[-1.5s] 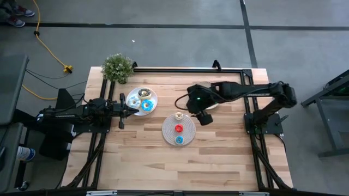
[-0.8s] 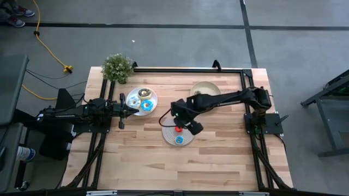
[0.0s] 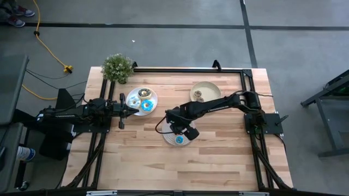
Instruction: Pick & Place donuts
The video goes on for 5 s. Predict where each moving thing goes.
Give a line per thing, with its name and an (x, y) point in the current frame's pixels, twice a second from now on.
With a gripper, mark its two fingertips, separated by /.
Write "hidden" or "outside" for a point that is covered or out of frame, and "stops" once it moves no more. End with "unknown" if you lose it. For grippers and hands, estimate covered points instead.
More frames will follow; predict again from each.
robot's right gripper: (184, 133)/(178, 125) (184, 133)/(178, 125) (183, 133)/(177, 125) (183, 133)/(177, 125) (183, 133)/(177, 125) (183, 133)/(177, 125) (183, 133)/(177, 125) (183, 132)/(178, 125) (181, 131)/(177, 125) (182, 123)/(179, 117) (194, 110)/(193, 103)

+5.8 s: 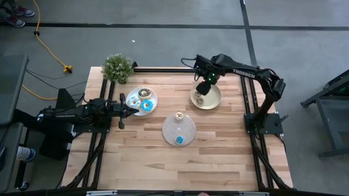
robot's right gripper: (206, 89)/(209, 84) (204, 90)/(208, 86) (203, 89)/(207, 85) (202, 91)/(207, 88) (202, 91)/(206, 87) (201, 91)/(207, 86) (201, 91)/(206, 85) (199, 91)/(203, 85) (194, 101)/(196, 93) (195, 123)/(192, 114) (196, 137)/(191, 128)

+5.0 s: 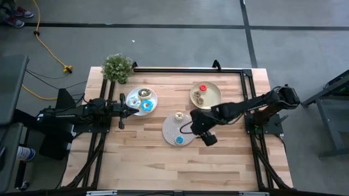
robot's right gripper: (196, 137)/(191, 128) (189, 143)/(186, 134) (184, 144)/(181, 135) (183, 145)/(180, 136) (182, 145)/(180, 136) stops

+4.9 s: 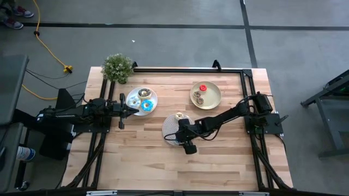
small blue donut: (179, 140) (182, 136) (187, 128) (192, 119) (203, 106) (210, 99) hidden hidden hidden hidden hidden
robot's right gripper: (179, 145)/(177, 136) (179, 145)/(177, 137) (178, 141)/(177, 134) (189, 124)/(188, 117) (204, 109)/(206, 103) (210, 96)/(214, 92) (208, 92)/(213, 89) (209, 92)/(214, 89) (209, 93)/(216, 89) (208, 90)/(215, 85) (197, 101)/(199, 93)

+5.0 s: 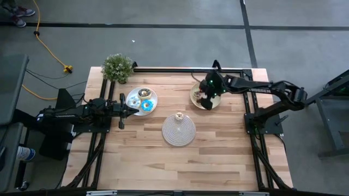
small cream donut: (179, 116) (179, 116) (179, 116) (179, 116) (179, 116) (179, 116) (179, 116) (179, 116) (179, 115) (179, 115) (184, 110)
robot's right gripper: (197, 101)/(199, 93) (189, 113)/(189, 103) (184, 121)/(183, 111) (182, 120)/(181, 110) (181, 120)/(181, 110) (178, 120)/(178, 110) (180, 121)/(179, 111) (180, 120)/(180, 112) (179, 120)/(179, 112) (178, 119)/(178, 112) (183, 113)/(183, 106)

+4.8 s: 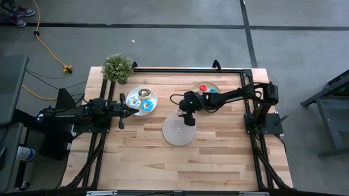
small cream donut: (179, 112) (192, 107) (206, 101) (210, 96) (208, 98) stops
robot's right gripper: (179, 116)/(179, 109) (192, 111)/(193, 105) (205, 105)/(208, 100) (209, 100)/(213, 95) (206, 100)/(210, 96) (205, 102)/(209, 97) (205, 101)/(210, 95) (207, 101)/(213, 95) (204, 102)/(209, 95) (203, 112)/(204, 104) (207, 116)/(207, 106)

